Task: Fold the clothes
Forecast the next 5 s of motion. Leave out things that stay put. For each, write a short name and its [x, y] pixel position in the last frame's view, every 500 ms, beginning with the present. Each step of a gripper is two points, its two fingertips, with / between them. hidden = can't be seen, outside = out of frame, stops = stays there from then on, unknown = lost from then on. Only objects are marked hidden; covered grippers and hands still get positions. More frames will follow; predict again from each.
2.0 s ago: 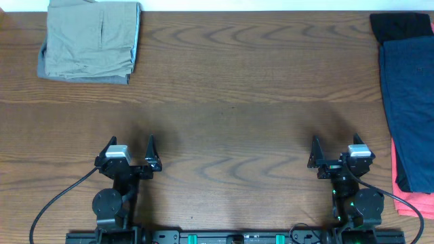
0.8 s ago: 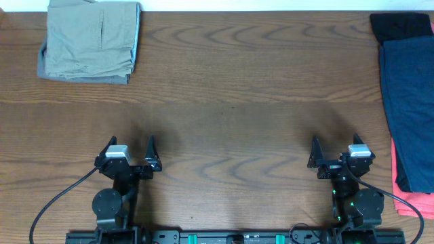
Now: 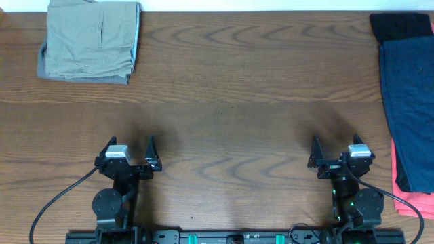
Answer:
navy blue shorts: [411, 112] [411, 112] [411, 112] [411, 112] [411, 112] [411, 112] [411, 112] [411, 112] [411, 112] [415, 110] [418, 106]
robot's right gripper: [317, 136]/[354, 135] [290, 150]/[315, 139] [289, 164]/[300, 142] [317, 99]/[349, 98] [366, 43]/[407, 48] [376, 61]/[410, 56] [378, 73]/[409, 66] [388, 72]/[399, 71] [394, 73]/[395, 73] [408, 63]/[408, 63] [432, 43]/outside

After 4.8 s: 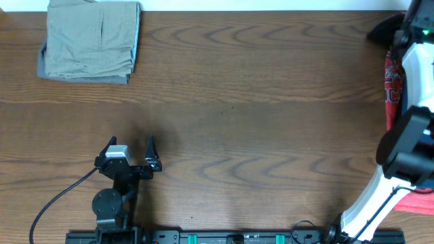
navy blue shorts: [420, 108] [416, 102] [406, 95] [344, 94] [269, 108] [231, 121] [227, 124] [227, 124] [227, 124] [226, 120] [237, 119]
black garment with white logo: [414, 94] [405, 99] [399, 103] stops
red shirt: [411, 121] [411, 115] [410, 111] stops
robot's right gripper: [425, 51]/[425, 51] [422, 43]/[425, 44] [401, 38]/[401, 38] [330, 31]/[330, 31] [202, 94]/[202, 94] [176, 135]/[187, 129] [264, 98]/[299, 99] [295, 122]/[321, 128] [294, 131]/[308, 135] [299, 123]/[299, 123] [315, 120]/[318, 121]

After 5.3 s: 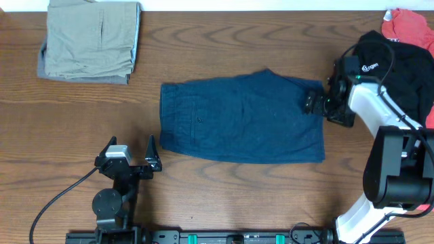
navy blue shorts: [245, 119] [245, 119] [245, 119] [245, 119] [245, 119] [245, 119] [245, 119] [245, 119] [245, 119] [245, 119] [231, 120]
robot's left gripper: [117, 137]/[152, 137] [117, 137]/[152, 137] [117, 137]/[152, 137] [135, 128]/[168, 140] [132, 100]/[167, 107] [148, 96]/[176, 93] [151, 104]/[176, 99] [149, 114]/[173, 107] [158, 121]/[179, 112] [172, 123]/[178, 121] [161, 132]/[161, 132]
robot's right gripper: [308, 111]/[337, 121] [329, 68]/[362, 78] [338, 68]/[371, 79] stops

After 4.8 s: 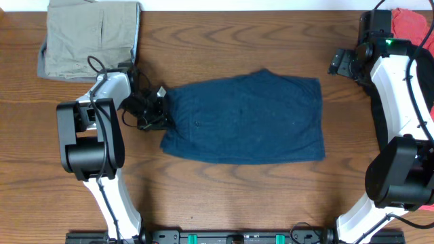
navy blue shorts: [245, 119] [210, 123] [196, 124] [198, 125] [204, 126] [207, 127] [211, 131] [211, 136] [210, 138] stops
robot's left gripper: [173, 127]/[174, 127] [139, 120]/[140, 119] [136, 98]/[137, 98] [174, 96]/[175, 96] [207, 102]/[208, 102] [216, 116]/[216, 116] [225, 120]/[226, 120] [224, 126]/[225, 126] [227, 136]/[232, 136] [229, 136]/[234, 136] [232, 147]/[237, 147]

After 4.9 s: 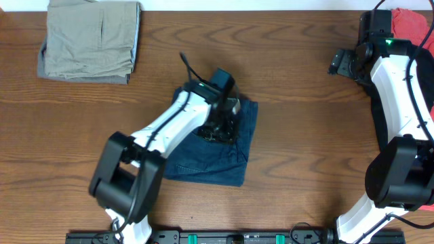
navy blue shorts: [209, 140] [212, 139] [220, 144] [222, 144] stops
robot's left gripper: [229, 142]/[234, 143] [241, 156]/[243, 157] [252, 158]/[253, 159] [257, 129]/[264, 132] [255, 109]/[262, 111] [252, 117]/[259, 119] [239, 110]/[263, 117] [158, 116]/[192, 114] [143, 120]/[171, 112] [159, 129]/[182, 120] [178, 133]/[197, 124]

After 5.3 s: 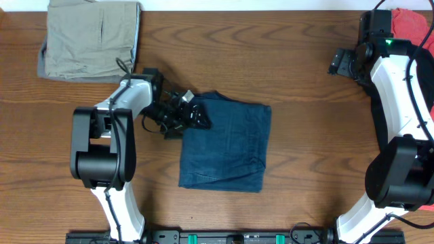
navy blue shorts: [224, 144] [231, 144] [205, 126] [186, 88] [160, 60] [139, 44] [123, 37] [122, 34] [121, 32] [113, 30] [104, 30]
robot's left gripper: [190, 136]/[210, 129] [197, 139]/[202, 137] [181, 109]/[182, 109] [167, 75]/[168, 75] [144, 48]/[144, 48] [114, 23]/[115, 23] [108, 15]/[109, 15] [105, 12]/[106, 12] [109, 5]/[110, 5] [96, 5]/[97, 5] [85, 15]/[88, 14]

